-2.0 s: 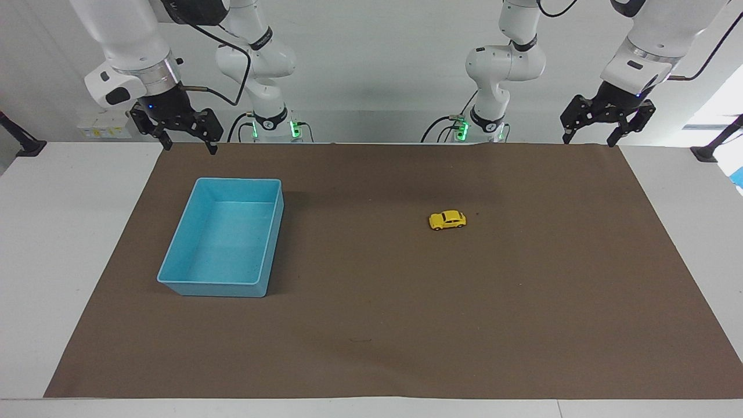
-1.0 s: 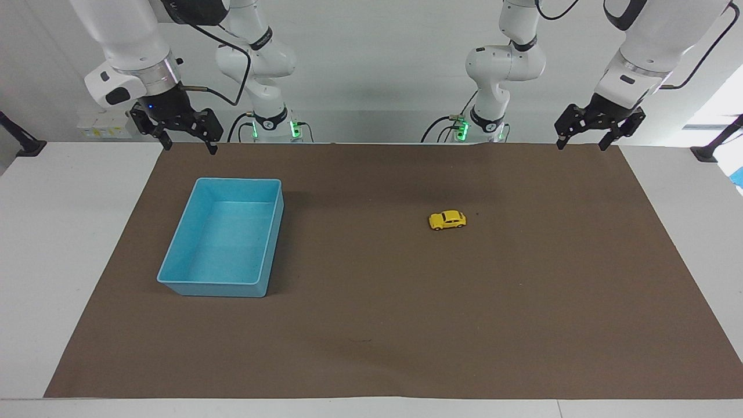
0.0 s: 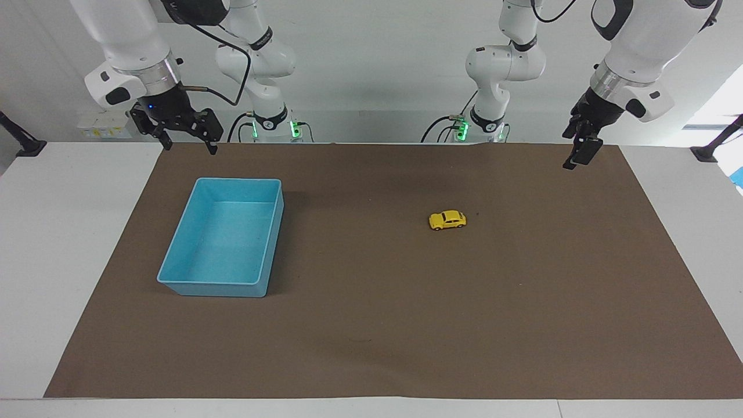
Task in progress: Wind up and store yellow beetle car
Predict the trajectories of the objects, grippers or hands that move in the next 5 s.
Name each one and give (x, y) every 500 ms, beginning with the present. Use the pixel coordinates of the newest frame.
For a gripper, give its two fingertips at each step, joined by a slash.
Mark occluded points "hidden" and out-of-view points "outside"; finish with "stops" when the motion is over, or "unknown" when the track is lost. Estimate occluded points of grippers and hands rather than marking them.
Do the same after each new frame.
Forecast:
yellow beetle toy car: (447, 219) (447, 219) (447, 219) (447, 219) (447, 219) (447, 219) (448, 222) (451, 223) (472, 222) (490, 222) (467, 224)
robot's left gripper: (569, 166)/(568, 138) (558, 182)/(543, 152) (524, 194)/(505, 167) (495, 213)/(474, 190) (469, 234)/(452, 211) (459, 234)/(444, 211) (454, 231)/(444, 216) (452, 228)/(447, 217) (475, 228)/(470, 217) (494, 228)/(489, 217) (510, 235)/(498, 213)

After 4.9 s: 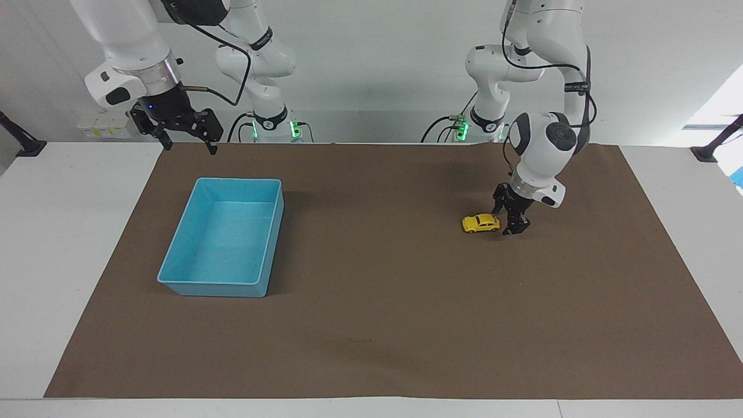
yellow beetle toy car: (481, 223) (387, 232) (312, 242) (302, 244) stops
robot's left gripper: (507, 234)/(497, 215) (517, 236)/(503, 210) (519, 237)/(504, 211) (528, 240)/(512, 213) (564, 242)/(540, 216) (594, 226)/(564, 201) (620, 191)/(588, 165) (600, 169)/(594, 143) (587, 161)/(609, 145) (586, 150)/(626, 147) (574, 148)/(616, 149)
robot's right gripper: (170, 147)/(212, 151) (170, 147)/(212, 151) (170, 147)/(212, 151) (170, 150)/(212, 155) (196, 156)/(230, 170) (232, 174)/(254, 198) (271, 197)/(281, 227) (286, 214)/(288, 245) (299, 221)/(297, 251) (303, 226)/(303, 253) (301, 235)/(301, 249)

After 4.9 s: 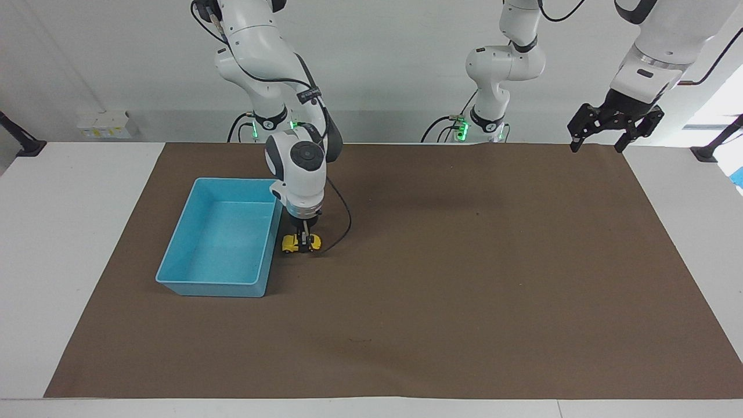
yellow beetle toy car: (302, 243) (301, 239) (305, 226) (298, 202) (257, 191) (231, 194) (220, 205) (224, 220) (228, 228) stops
robot's left gripper: (576, 149)/(618, 148) (563, 148)/(606, 149) (563, 146)/(604, 148) stops
robot's right gripper: (301, 233)/(301, 250) (301, 234)/(301, 247) (305, 218)/(307, 231) (296, 194)/(303, 206) (254, 181)/(266, 191) (226, 185)/(243, 189) (215, 199)/(232, 201) (218, 215)/(234, 216) (222, 224)/(238, 224) (223, 230)/(238, 231) (213, 226)/(243, 227)

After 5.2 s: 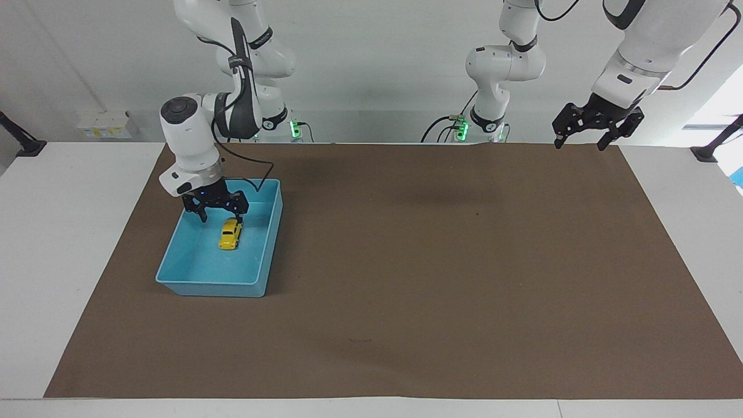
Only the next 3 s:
robot's right gripper: (204, 219)/(237, 220) (184, 186)/(220, 190) (180, 157)/(217, 162) (171, 144)/(210, 150) (172, 145)/(211, 151) (168, 158)/(208, 163) (168, 158)/(208, 163)

